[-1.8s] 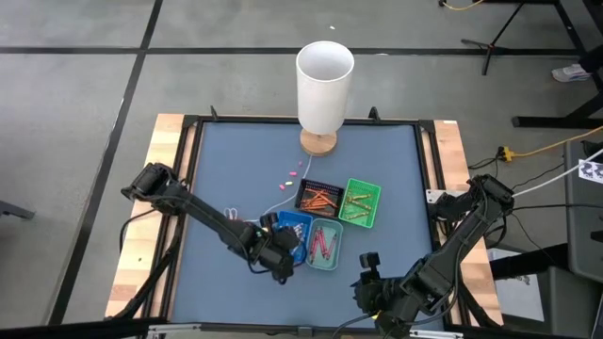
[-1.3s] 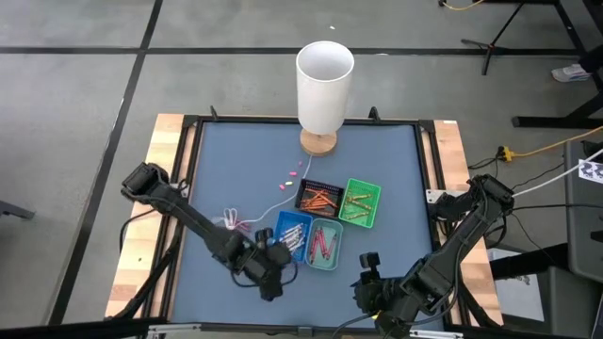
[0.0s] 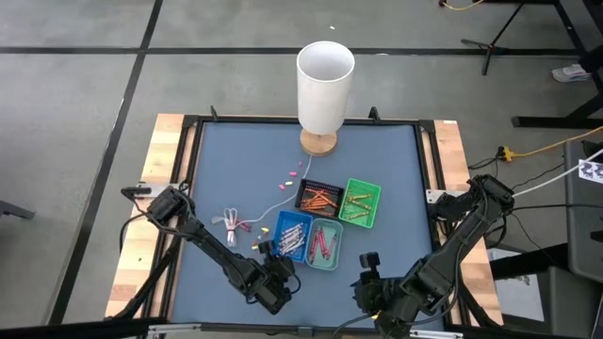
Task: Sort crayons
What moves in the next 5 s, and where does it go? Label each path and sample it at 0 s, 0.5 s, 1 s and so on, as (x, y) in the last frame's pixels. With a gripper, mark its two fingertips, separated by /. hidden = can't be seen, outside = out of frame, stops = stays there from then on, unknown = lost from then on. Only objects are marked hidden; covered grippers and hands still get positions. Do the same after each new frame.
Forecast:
robot's left gripper: (289, 262)/(290, 266) (290, 259)/(292, 264) (291, 258)/(292, 263) (290, 262)/(290, 267) (290, 266)/(290, 266) (289, 277)/(289, 277) (318, 272)/(318, 273) (326, 245)/(326, 247) (322, 249)/(322, 254) (273, 223)/(273, 229) (250, 231)/(250, 236)
robot's right gripper: (353, 296)/(351, 286) (353, 296)/(351, 286) (353, 296)/(351, 286) (353, 296)/(351, 286) (353, 296)/(351, 286) (353, 296)/(351, 286) (353, 296)/(351, 286) (353, 296)/(351, 286) (353, 296)/(351, 286) (349, 283)/(348, 273) (335, 276)/(335, 267)

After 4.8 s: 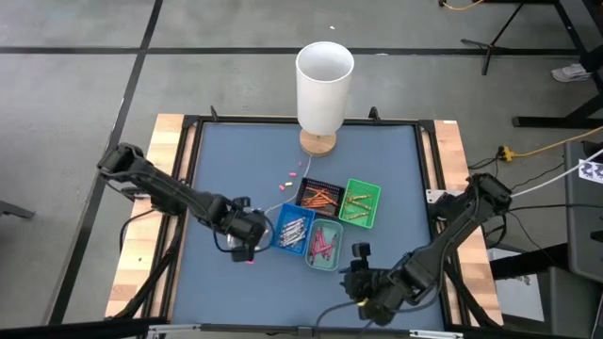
white lamp with wooden base: (323, 97) (323, 97) (323, 97) (323, 97) (323, 97) (322, 100) (319, 105) (316, 109) stops
bundled white lamp cord: (231, 225) (231, 225) (231, 225) (230, 229) (230, 234) (236, 243) (244, 254) (253, 264) (246, 265) (235, 262) (229, 261)
pink crayon: hidden hidden hidden hidden hidden hidden hidden (264, 263) (272, 257) (282, 249) (297, 246)
robot's left gripper: (255, 230)/(255, 236) (247, 228)/(247, 233) (244, 227)/(243, 232) (244, 230)/(244, 232) (244, 231)/(244, 231) (251, 233)/(251, 233) (252, 243)/(252, 243) (266, 257)/(266, 257) (271, 256)/(271, 256) (278, 245)/(278, 245) (303, 237)/(303, 237)
robot's right gripper: (341, 282)/(340, 273) (330, 268)/(330, 258) (330, 267)/(330, 258) (330, 267)/(330, 258) (330, 267)/(330, 258) (329, 267)/(329, 258) (329, 267)/(329, 258) (329, 267)/(329, 258) (320, 270)/(320, 261) (314, 266)/(314, 257) (321, 264)/(320, 255)

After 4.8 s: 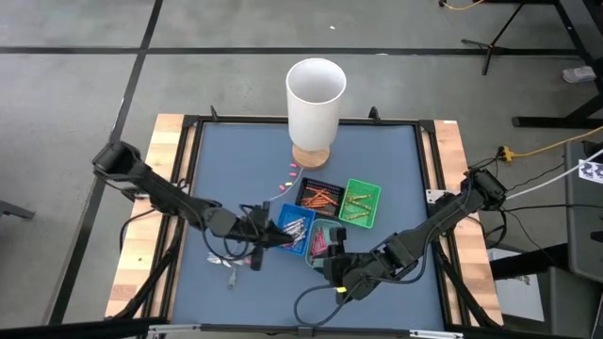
pink crayon: (288, 245) (310, 247) (331, 248) (328, 251) (320, 254) stops
robot's left gripper: (294, 239)/(294, 239) (319, 237)/(319, 237) (334, 231)/(335, 235) (334, 228)/(335, 234) (334, 229)/(335, 235) (332, 225)/(331, 231) (290, 199)/(290, 205) (246, 200)/(247, 206) (240, 201)/(240, 207) (238, 213)/(238, 218) (238, 215)/(238, 221)
robot's right gripper: (314, 267)/(314, 257) (346, 253)/(345, 244) (376, 215)/(376, 205) (399, 190)/(399, 181) (396, 196)/(395, 188) (387, 205)/(386, 196) (383, 196)/(384, 187) (379, 188)/(380, 180) stops

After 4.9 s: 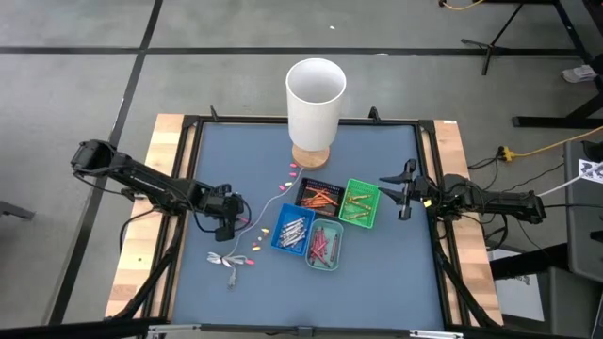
pink crayon: (243, 220) (242, 218) hidden hidden hidden (324, 247) (327, 248) stops
robot's left gripper: (239, 215)/(239, 221) (239, 217)/(239, 220) (246, 218)/(246, 218) (273, 215)/(273, 215) (293, 220)/(293, 220) (327, 242)/(327, 242) (326, 243)/(327, 248) (329, 240)/(330, 244) (316, 213)/(316, 213) (271, 177)/(271, 177) (226, 161)/(226, 161)

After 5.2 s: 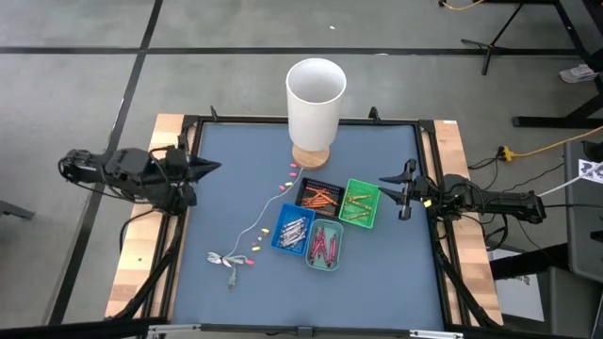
robot's left gripper: (222, 164)/(222, 164) (225, 169)/(225, 169) (228, 174)/(228, 174) (238, 183)/(238, 183) (239, 189)/(239, 189) stops

